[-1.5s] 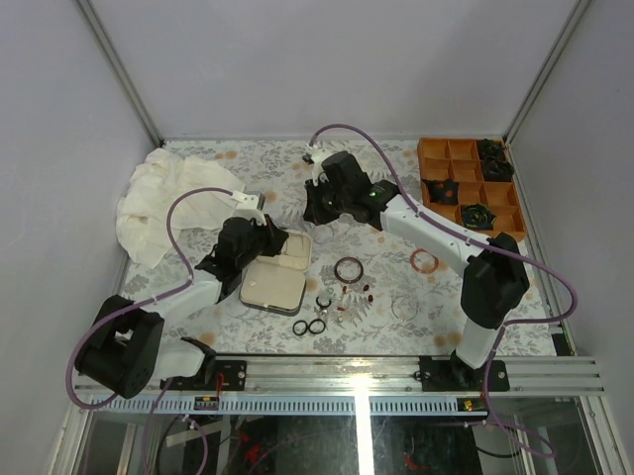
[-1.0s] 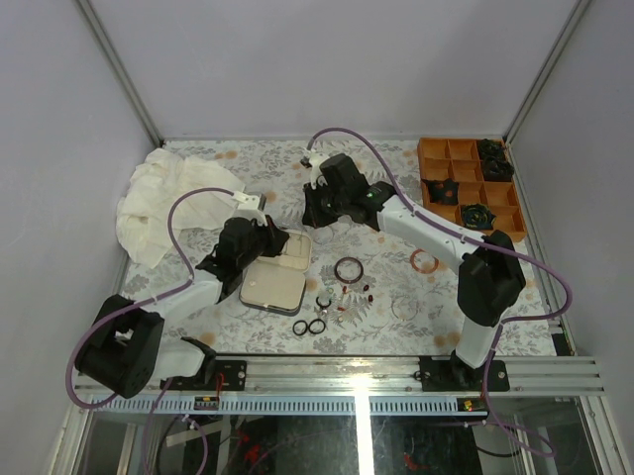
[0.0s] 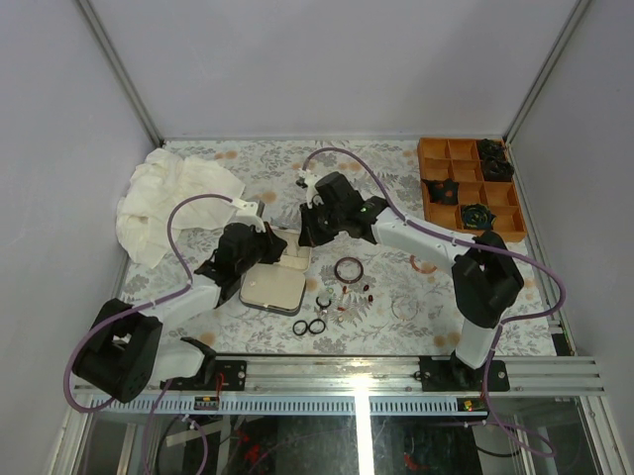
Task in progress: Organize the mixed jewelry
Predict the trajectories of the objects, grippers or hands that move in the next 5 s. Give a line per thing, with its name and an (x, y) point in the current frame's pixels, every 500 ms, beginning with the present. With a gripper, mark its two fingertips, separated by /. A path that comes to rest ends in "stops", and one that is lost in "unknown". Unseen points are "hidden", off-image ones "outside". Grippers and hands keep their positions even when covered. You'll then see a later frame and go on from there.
robot's right gripper: (300, 243)/(300, 243) (300, 247)/(300, 247) (301, 250)/(301, 250) (301, 254)/(301, 254) (300, 256)/(300, 256) (297, 254)/(299, 254) (295, 255)/(299, 253) (294, 258)/(298, 256) (291, 262)/(294, 260) (287, 265)/(291, 262) (289, 253)/(296, 249)

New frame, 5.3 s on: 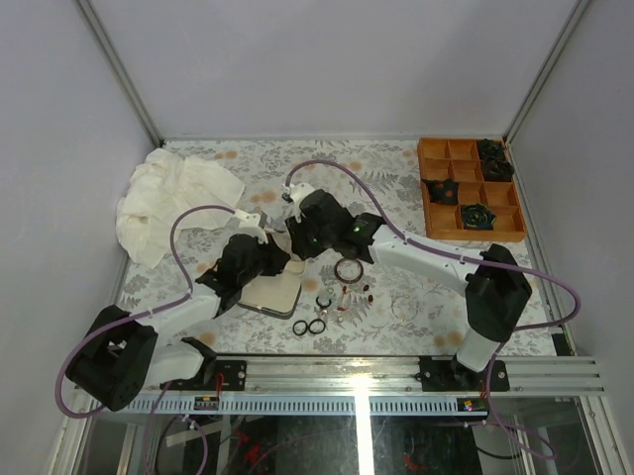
robot's left gripper: (289, 255)/(290, 255) (277, 247)/(283, 247) (272, 226)/(294, 221) (256, 238)/(284, 231) (254, 234)/(281, 225) (269, 243)/(296, 235) (266, 252)/(291, 242) stops
robot's right gripper: (294, 250)/(302, 244) (313, 248)/(323, 243) (345, 288)/(369, 278) (356, 302)/(384, 290) (362, 303)/(376, 298) (350, 298)/(355, 296) (339, 300)/(346, 296) (343, 304)/(348, 301) (343, 302)/(351, 298) (364, 289)/(372, 286) (369, 298)/(375, 296)

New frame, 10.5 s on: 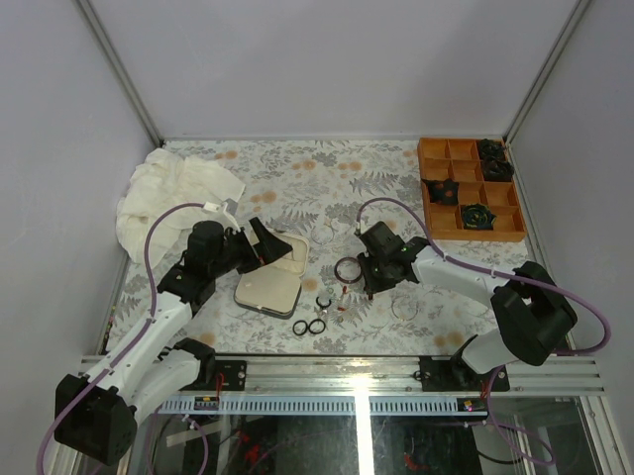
small dark red earring: (371, 298) hidden hidden hidden hidden hidden (364, 286) (351, 264) (344, 261) (336, 258) (328, 265)
robot's left gripper: (270, 257)/(292, 248) (270, 257)/(292, 248) (270, 258)/(292, 249) (270, 259)/(292, 250) (270, 259)/(292, 250) (270, 259)/(292, 250) (278, 260)/(297, 254) (296, 258)/(298, 255) (306, 256)/(297, 255) (317, 265)/(307, 250) (322, 267)/(314, 252)
robot's right gripper: (367, 292)/(373, 290) (366, 297)/(372, 295) (370, 300)/(375, 298) (369, 297)/(373, 296) (370, 299)/(373, 298) (373, 297)/(373, 297) (366, 286)/(366, 286) (351, 267)/(351, 267) (340, 256)/(340, 256) (340, 259)/(340, 259) (330, 273)/(330, 273)

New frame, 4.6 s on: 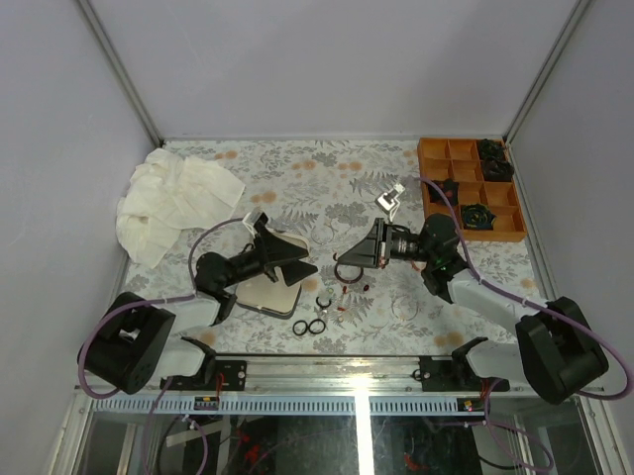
small dark red earring: (335, 257) (327, 266) (323, 270) (322, 271) (322, 272) (322, 273) (321, 273) (321, 273) (321, 273) (321, 274) (279, 306)
robot's left gripper: (319, 265)/(309, 250) (322, 267)/(315, 252) (322, 266)/(317, 255) (323, 269)/(321, 261) (323, 270)/(322, 265) stops
robot's right gripper: (339, 260)/(339, 260) (329, 273)/(329, 273) (326, 276)/(326, 276) (324, 276)/(324, 276) stops

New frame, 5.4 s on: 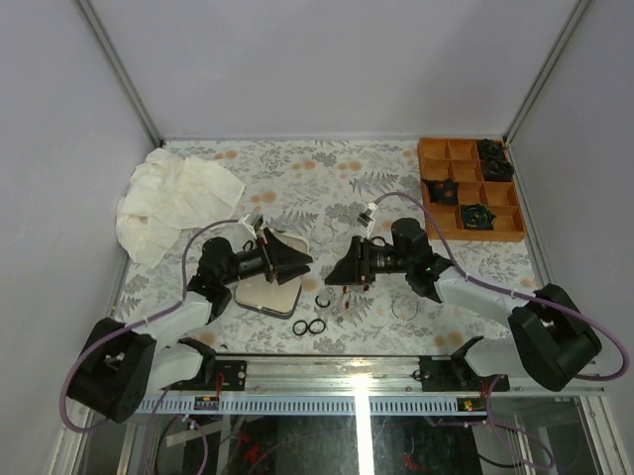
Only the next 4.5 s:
small dark red earring: (224, 346) (211, 342) (212, 342) (212, 341) (212, 341) (212, 341) hidden hidden hidden hidden
robot's left gripper: (312, 266)/(313, 258) (298, 257)/(303, 248) (290, 254)/(296, 244) (275, 260)/(283, 249) (275, 264)/(283, 252) (330, 263)/(342, 263) (362, 286)/(365, 287) stops
robot's right gripper: (326, 281)/(330, 282) (353, 286)/(362, 286) (356, 291)/(365, 290) (366, 286)/(374, 285) (365, 282)/(372, 281) (385, 260)/(390, 260) (407, 256)/(413, 257) (408, 260)/(414, 261) stops

